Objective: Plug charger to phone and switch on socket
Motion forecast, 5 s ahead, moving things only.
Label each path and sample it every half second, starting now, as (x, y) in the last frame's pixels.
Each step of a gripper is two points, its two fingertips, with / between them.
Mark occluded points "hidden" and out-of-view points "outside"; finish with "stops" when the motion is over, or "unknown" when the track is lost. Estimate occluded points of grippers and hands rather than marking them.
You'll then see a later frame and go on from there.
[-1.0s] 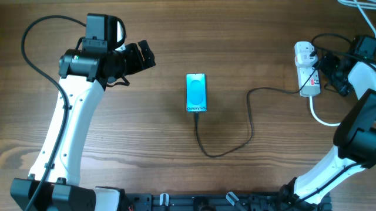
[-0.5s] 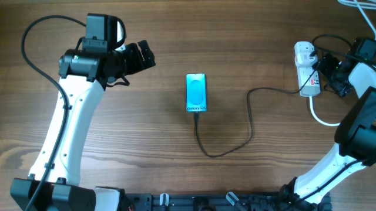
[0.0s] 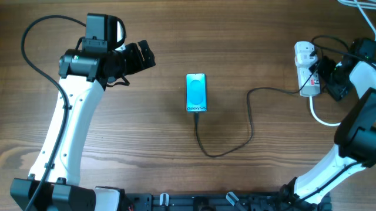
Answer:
robot's left gripper: (124, 68)/(152, 57) (124, 68)/(152, 57) (124, 68)/(152, 57) (124, 68)/(152, 57) (124, 68)/(152, 57) (124, 68)/(152, 57) (124, 68)/(152, 57) (124, 68)/(152, 57) (122, 70)/(151, 59) (108, 103)/(139, 100) (111, 109)/(142, 114)
robot's right gripper: (312, 72)/(330, 91) (337, 76)/(361, 101) (296, 106)/(325, 121) (289, 111)/(315, 127) (262, 114)/(293, 105) (264, 110)/(295, 105) (270, 108)/(303, 106) stops

